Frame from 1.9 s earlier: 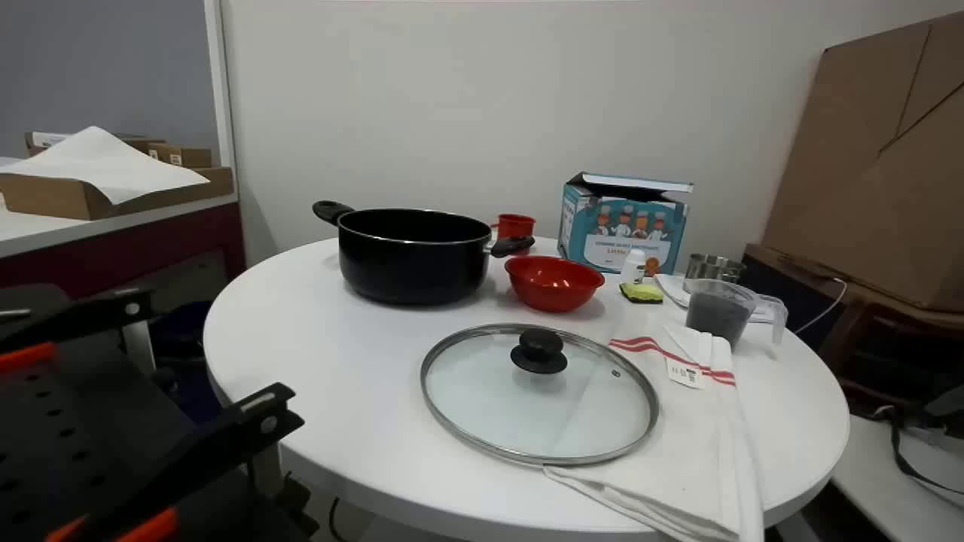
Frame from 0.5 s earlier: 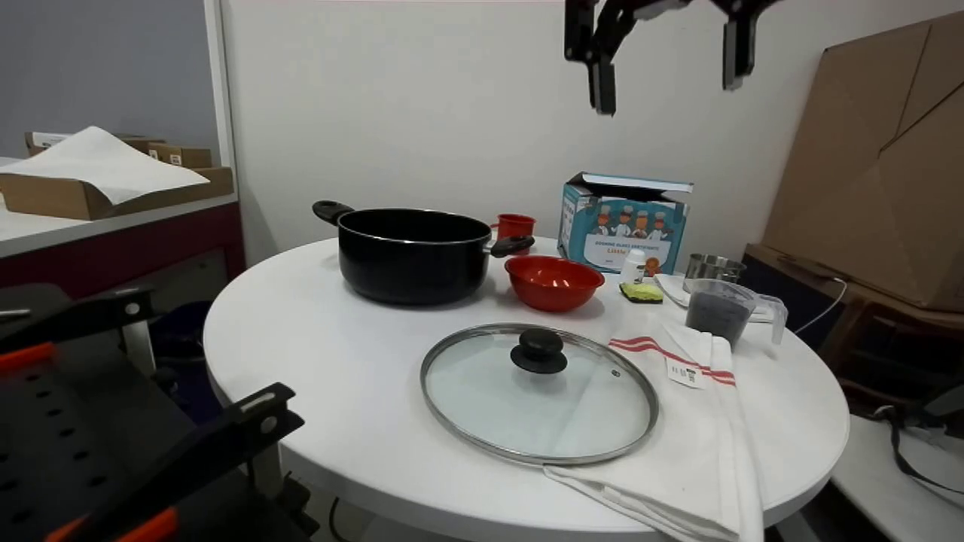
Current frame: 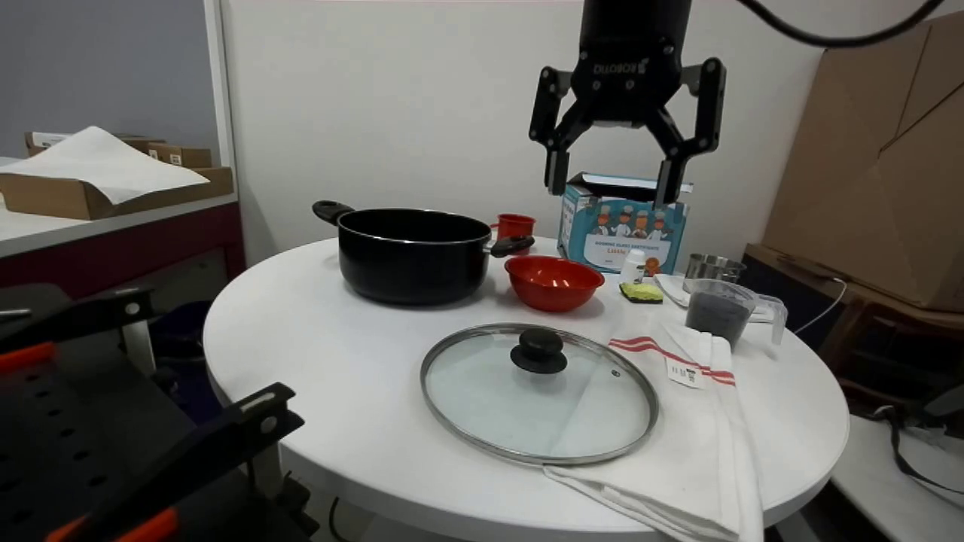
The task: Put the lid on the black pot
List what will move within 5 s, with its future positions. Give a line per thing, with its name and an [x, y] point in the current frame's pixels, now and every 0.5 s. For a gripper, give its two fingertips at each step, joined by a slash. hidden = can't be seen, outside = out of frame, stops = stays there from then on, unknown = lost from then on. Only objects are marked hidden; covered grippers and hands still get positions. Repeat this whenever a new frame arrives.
glass lid with black knob: [539, 391] [539, 391] [539, 391] [539, 391] [531, 390] [528, 393] [553, 379] [610, 310] [654, 220] [624, 179] [533, 196]
gripper: [658, 211]/[562, 198] [633, 259]/[547, 240] [586, 319]/[509, 297] [566, 348]/[496, 331] [556, 354]/[516, 345] [552, 356]/[510, 348] [576, 346]/[531, 339] [633, 266]/[583, 264] [686, 169]/[629, 174] [643, 142]/[595, 148] [548, 173]/[512, 176]

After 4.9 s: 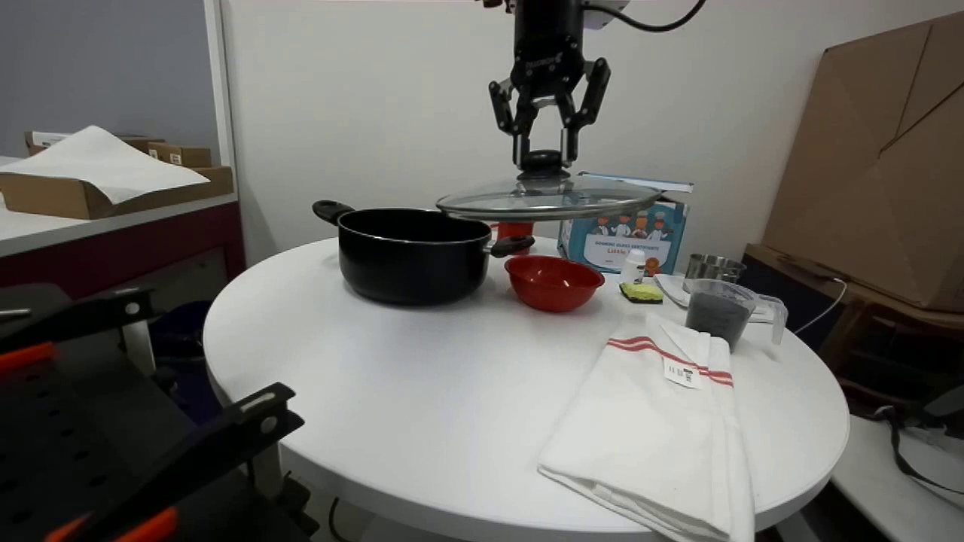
glass lid with black knob: [548, 196] [492, 199] [461, 196] [433, 198] [417, 207] [413, 205] [412, 203] [411, 201] [410, 197] [411, 191] [411, 187]
gripper: [568, 167]/[530, 171] [511, 176]/[479, 180] [485, 169]/[455, 173] [451, 182]/[423, 185] [435, 193]/[407, 196] [432, 187]/[405, 190] [432, 188]/[405, 191] [430, 186]/[403, 189] [427, 181]/[400, 183] [426, 174]/[399, 176] [430, 172]/[403, 175]

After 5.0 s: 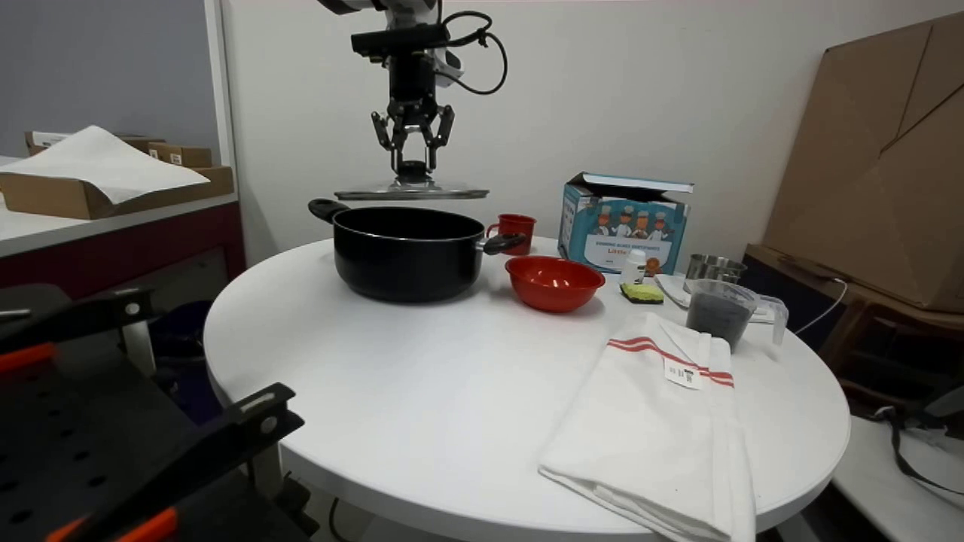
glass lid with black knob: [411, 187] [412, 192] [412, 198] [409, 205] [409, 207] [410, 216] [408, 218] [414, 219] stops
gripper: [430, 172]/[403, 175] [434, 176]/[407, 178] [432, 183]/[405, 185] [428, 188]/[401, 190] [428, 190]/[401, 192] [430, 199]/[403, 199] [427, 200]/[399, 197] [429, 201]/[401, 198] [440, 197]/[413, 195] [446, 201]/[417, 200] [436, 198]/[408, 198]

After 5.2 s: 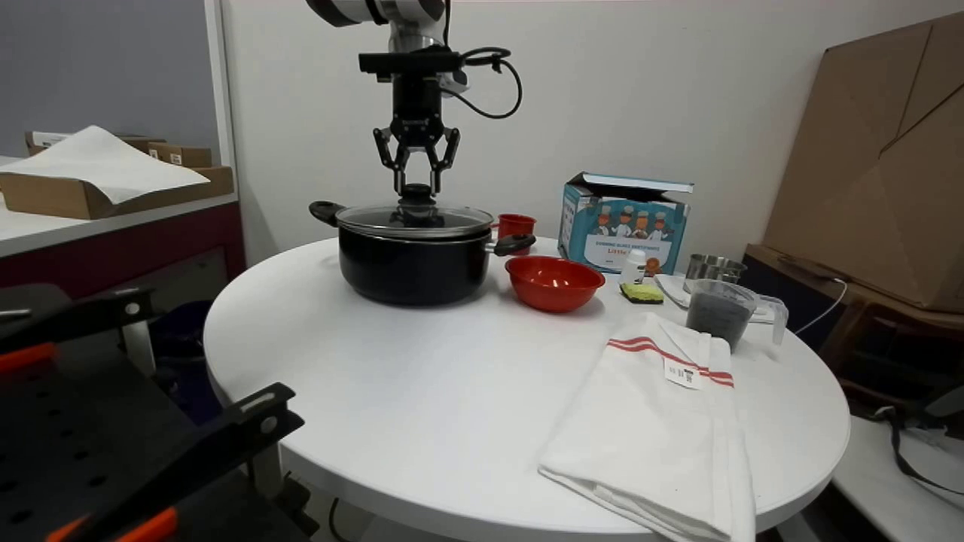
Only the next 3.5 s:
gripper: [434, 196]/[406, 197] [439, 199]/[412, 200] [443, 200]/[415, 200] [437, 199]/[409, 200] [434, 200]/[406, 200] [433, 200]/[405, 199] [431, 202]/[403, 200] [436, 213]/[385, 206]

